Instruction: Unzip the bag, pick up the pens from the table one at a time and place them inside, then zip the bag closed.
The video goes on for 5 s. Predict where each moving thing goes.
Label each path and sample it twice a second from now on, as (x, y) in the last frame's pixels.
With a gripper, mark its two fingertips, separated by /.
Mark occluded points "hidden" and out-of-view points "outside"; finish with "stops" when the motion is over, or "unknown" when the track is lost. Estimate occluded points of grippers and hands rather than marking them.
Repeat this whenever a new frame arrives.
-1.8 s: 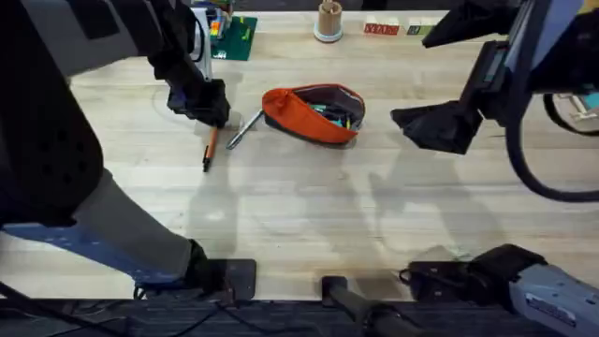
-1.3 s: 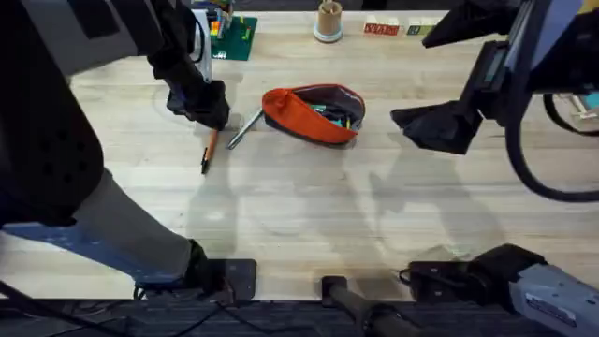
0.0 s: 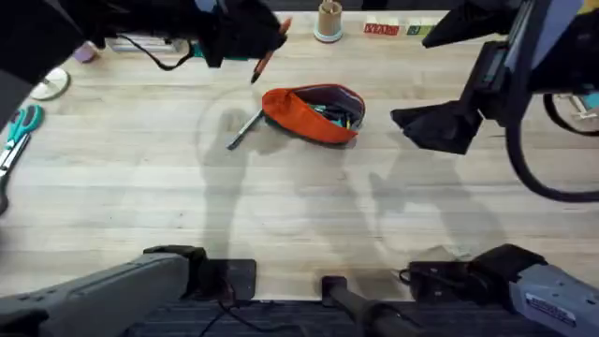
orange pen: (271, 51) (304, 29) (317, 39) (320, 59) (322, 79) (314, 88) (325, 119) stops
robot's left gripper: (284, 31)/(284, 31) (318, 4)/(318, 4) (334, 23)/(334, 23) (334, 35)/(334, 36) (337, 65)/(337, 65) (327, 76)/(327, 76) (320, 59)/(332, 96) (298, 41)/(318, 77) (236, 53)/(270, 87) (205, 79)/(245, 98) (221, 98)/(255, 116)

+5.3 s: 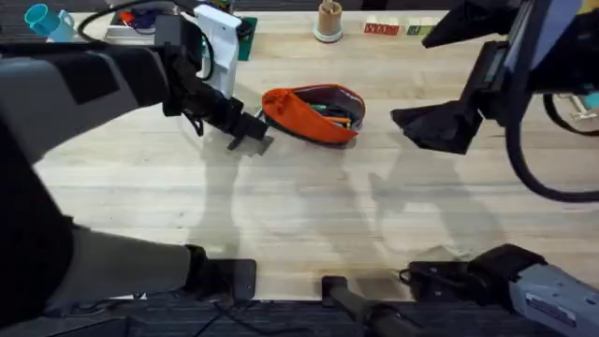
silver pen: (246, 128) (246, 128) (242, 128) (223, 119) (212, 75) (253, 56) (300, 67) (310, 79) (320, 92) (324, 99) (325, 102)
robot's left gripper: (228, 113)/(259, 129) (244, 117)/(258, 126) (251, 121)/(251, 121) (227, 111)/(227, 111) (216, 69)/(216, 69) (265, 53)/(265, 53) (312, 67)/(312, 67) (327, 80)/(327, 80) (335, 94)/(335, 95) (339, 92)/(339, 92) (337, 99)/(337, 99)

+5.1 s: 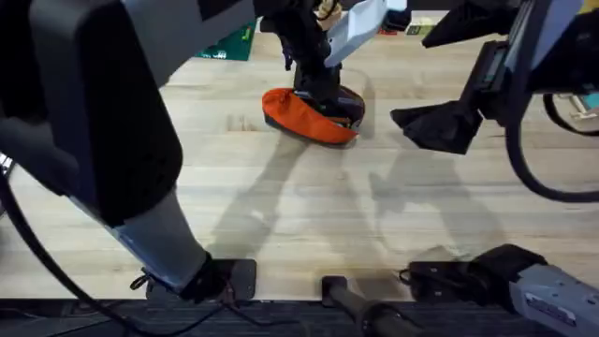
robot's left gripper: (338, 99)/(338, 99) (339, 101)/(339, 101) (338, 102)/(338, 102) (338, 84)/(335, 121) (339, 81)/(336, 119) (344, 39)/(353, 81) (326, 41)/(345, 79) (315, 49)/(336, 84) (299, 33)/(319, 71) (277, 22)/(298, 71) (244, 49)/(268, 90)

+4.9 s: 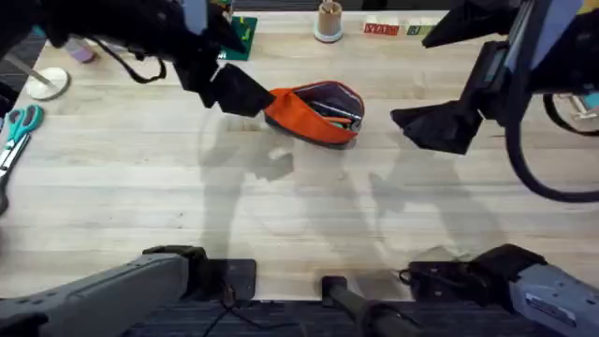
robot's left gripper: (247, 51)/(273, 92) (224, 39)/(248, 83) (239, 45)/(252, 85) (242, 46)/(254, 83) (243, 46)/(253, 86) (251, 58)/(257, 96) (240, 44)/(249, 83) (247, 43)/(255, 74) (255, 55)/(261, 84) (266, 72)/(269, 101) (253, 75)/(257, 102)

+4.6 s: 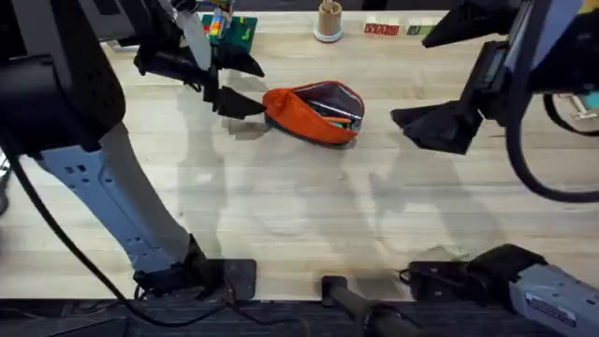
robot's right gripper: (394, 109)/(423, 44) (394, 109)/(423, 44) (394, 109)/(423, 44) (394, 109)/(423, 44) (376, 121)/(398, 57) (347, 117)/(377, 86) (328, 123)/(371, 110) (321, 106)/(367, 114) (313, 101)/(361, 116) (284, 112)/(335, 125) (244, 95)/(299, 108)

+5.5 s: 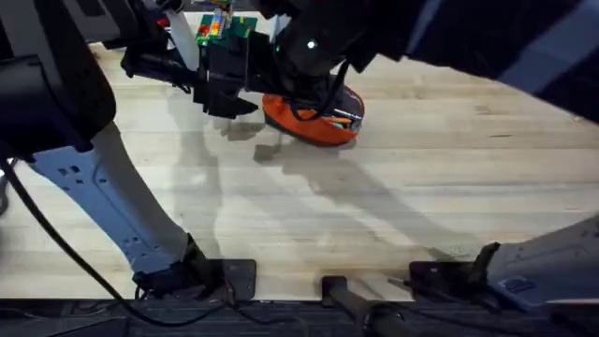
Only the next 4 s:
robot's right gripper: (238, 92)/(294, 103) (252, 87)/(304, 102) (251, 85)/(304, 101) (255, 101)/(303, 114) (252, 90)/(299, 108) (254, 99)/(298, 115) (260, 93)/(302, 110) (262, 93)/(302, 109) (267, 95)/(304, 110)

